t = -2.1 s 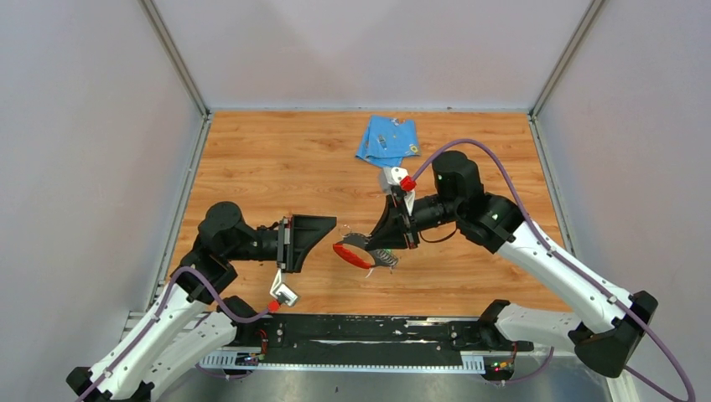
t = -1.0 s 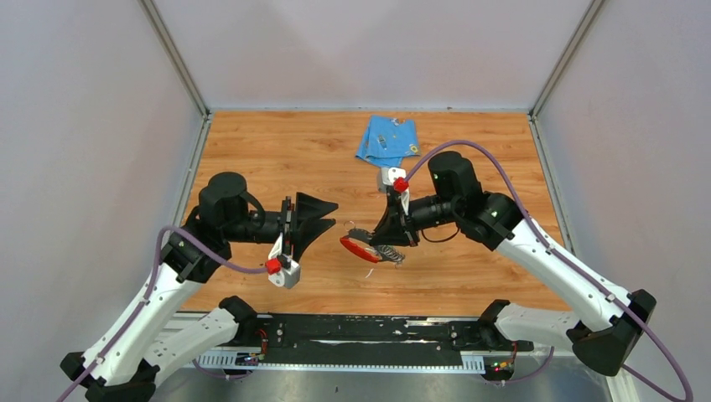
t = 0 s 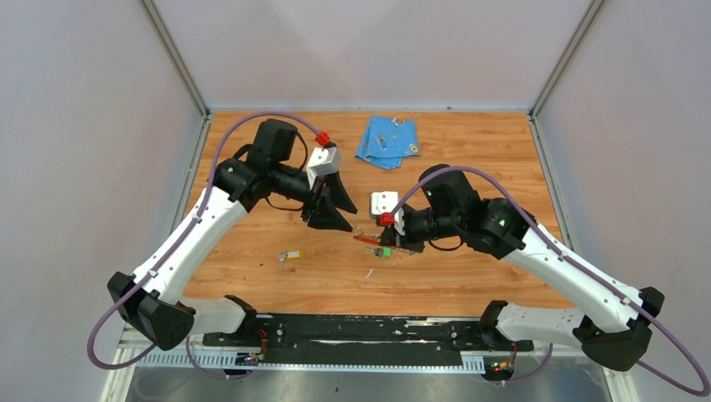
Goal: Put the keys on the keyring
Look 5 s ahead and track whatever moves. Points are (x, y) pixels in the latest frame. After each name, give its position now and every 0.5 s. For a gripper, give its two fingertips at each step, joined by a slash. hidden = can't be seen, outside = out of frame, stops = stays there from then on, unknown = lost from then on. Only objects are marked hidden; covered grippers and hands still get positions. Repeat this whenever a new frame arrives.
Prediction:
keyring holder with red handle: (383, 243) (384, 242) (385, 240) (385, 239) (384, 231) (371, 225) (353, 223) (362, 243) (364, 236) (364, 236) (353, 254)
robot's left gripper: (357, 212)/(353, 229) (356, 220)/(354, 233) (358, 222)/(356, 233) (359, 229)/(359, 229) (361, 220)/(361, 220) (368, 203)/(368, 203) (359, 217)/(359, 217) (351, 238)/(351, 238) (355, 238)/(355, 238) (359, 231)/(359, 231) (359, 232)/(359, 232)
robot's right gripper: (378, 242)/(378, 241) (379, 241)/(379, 240) (379, 241)/(379, 240) (380, 237)/(380, 236) (381, 230)/(381, 229) (379, 219)/(379, 218) (380, 234)/(383, 223) (370, 242)/(372, 232) (364, 244)/(364, 235) (365, 237)/(367, 227) (366, 236)/(368, 224)

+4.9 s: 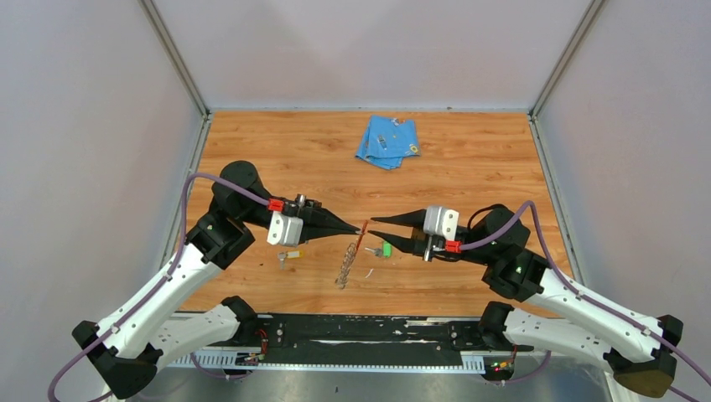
keyring holder with red handle: (352, 253) (357, 255) (356, 249) (369, 243) (357, 245) (357, 248) (363, 244) (368, 245) (366, 248) (360, 246) (354, 250)
robot's right gripper: (368, 230)/(370, 220) (364, 240)/(366, 227) (362, 235)/(362, 228) (363, 229)/(363, 229) (366, 231)/(366, 231) (365, 230)/(365, 230) (363, 230)/(363, 230) (363, 229)/(363, 229) (362, 229)/(362, 229) (358, 229)/(358, 229) (364, 233)/(367, 221)

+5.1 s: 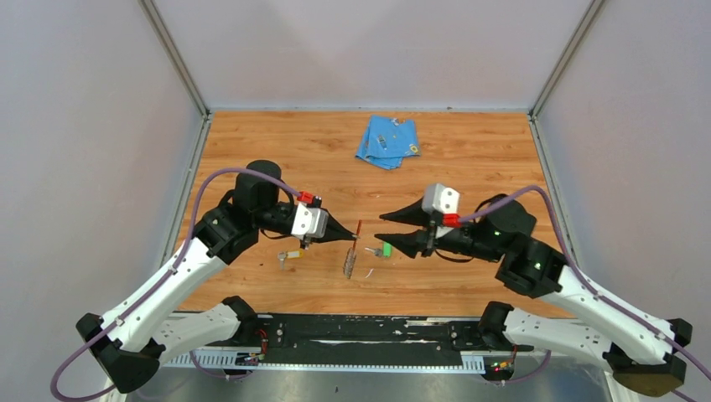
keyring holder with red handle: (352, 251) (357, 249) (348, 225) (292, 211) (279, 199) (275, 197) (270, 200) (274, 198) (272, 199) (300, 222) (329, 248)
key with yellow tag: (289, 257) (289, 257) (289, 257) (289, 257) (289, 257) (289, 257) (289, 257) (289, 257) (289, 261) (320, 259) (354, 257)
robot's left gripper: (356, 238)/(356, 238) (351, 250)/(351, 250) (333, 197)/(333, 197) (284, 186)/(284, 186) (272, 189)/(272, 189) (266, 186)/(266, 186) (264, 184)/(264, 184) (264, 184)/(264, 184) (264, 184)/(264, 184) (295, 202)/(295, 202) (333, 260)/(333, 260)
robot's right gripper: (374, 233)/(378, 217) (391, 220)/(399, 205) (380, 236)/(393, 216) (314, 247)/(318, 230) (280, 254)/(282, 240) (280, 254)/(282, 242) (283, 257)/(285, 247) (284, 256)/(285, 251) (287, 254)/(287, 254) (320, 238)/(320, 238) (373, 245)/(373, 245)

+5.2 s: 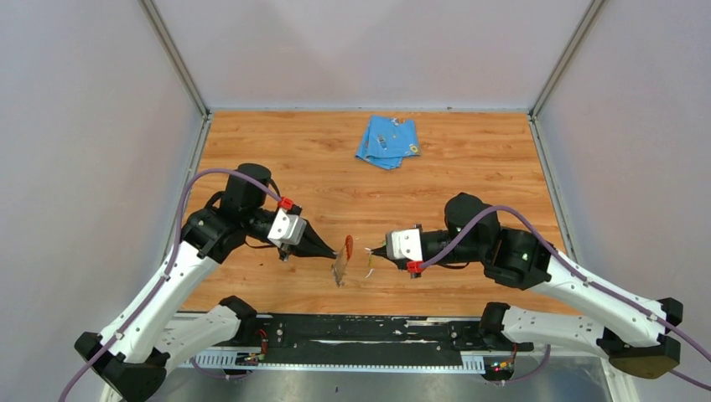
keyring holder with red handle: (343, 260) (338, 277) (343, 278) (340, 278) (339, 278) (341, 276) (344, 274) stops
key with yellow tag: (370, 257) (361, 258) (357, 251) (355, 253) (353, 255) (351, 256) (349, 257) (347, 256) (345, 254) (344, 250) (345, 246)
robot's right gripper: (371, 252)/(371, 252) (361, 255)/(361, 255) (356, 250)/(356, 250) (355, 253)/(355, 253) (351, 255)/(351, 255) (350, 255)/(350, 255) (349, 255)/(349, 255) (347, 254)/(347, 254) (344, 251)/(344, 251) (341, 246)/(341, 246) (341, 245)/(341, 244)

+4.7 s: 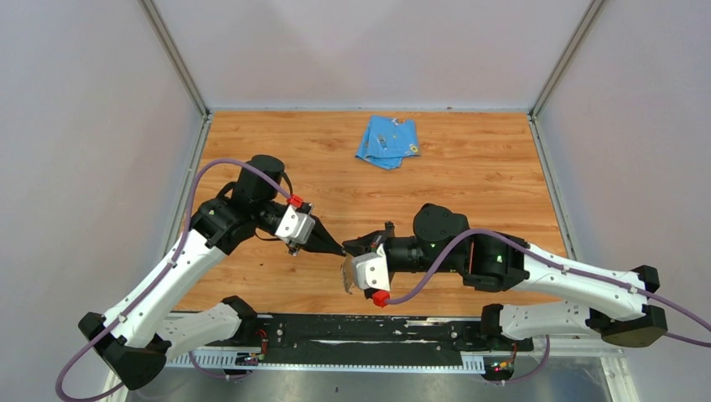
keyring holder with red handle: (350, 272) (348, 273) (356, 262) (353, 269) (351, 276) (352, 271) (358, 258) (362, 252) (366, 248) stops
key with yellow tag: (343, 249) (346, 245) (347, 237) (346, 239) (349, 247) (356, 248) (356, 232) (357, 219) stops
robot's left gripper: (347, 255)/(347, 255) (351, 252)/(351, 252) (354, 242)/(354, 242) (350, 246)/(350, 246) (350, 255)/(350, 255) (353, 252)/(353, 252) (357, 241)/(357, 241) (361, 227)/(361, 227) (365, 220)/(365, 220) stops
robot's right gripper: (341, 245)/(341, 245) (342, 243)/(342, 241) (344, 234)/(344, 230) (342, 244)/(340, 236) (342, 253)/(338, 246) (345, 249)/(341, 242) (344, 238)/(341, 231) (347, 224)/(344, 216) (351, 217)/(347, 208) stops

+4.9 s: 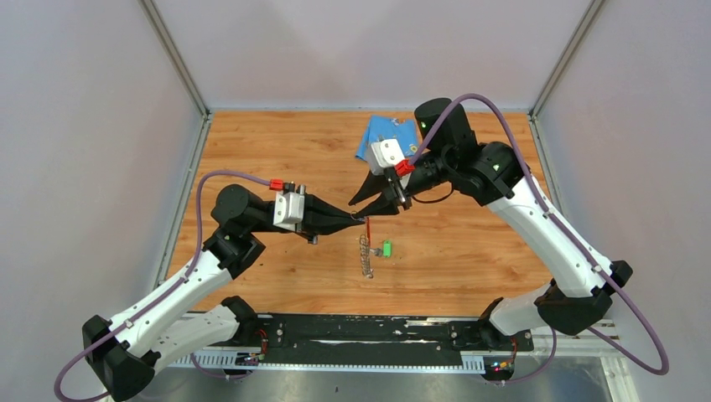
keyring holder with red handle: (367, 249) (364, 248) (364, 247) (363, 244) (362, 241) (361, 239) (361, 231) (360, 223) stops
key with yellow tag: (359, 217) (359, 219) (357, 217) (357, 216) (357, 216) (357, 215) (358, 208) (359, 200) (358, 197) stops
robot's left gripper: (364, 219)/(364, 219) (364, 224)/(364, 224) (365, 227)/(365, 227) (362, 224)/(362, 224) (362, 221)/(362, 221) (359, 219)/(359, 219) (357, 219)/(357, 219) (357, 206)/(357, 206) (357, 202)/(357, 202) stops
robot's right gripper: (353, 216)/(349, 205) (354, 219)/(349, 208) (353, 222)/(348, 213) (356, 219)/(350, 208) (352, 209)/(345, 197) (349, 202)/(341, 184) (354, 191)/(345, 164) (380, 210)/(374, 180) (364, 207)/(360, 185) (359, 205)/(355, 188) (356, 196)/(356, 195)

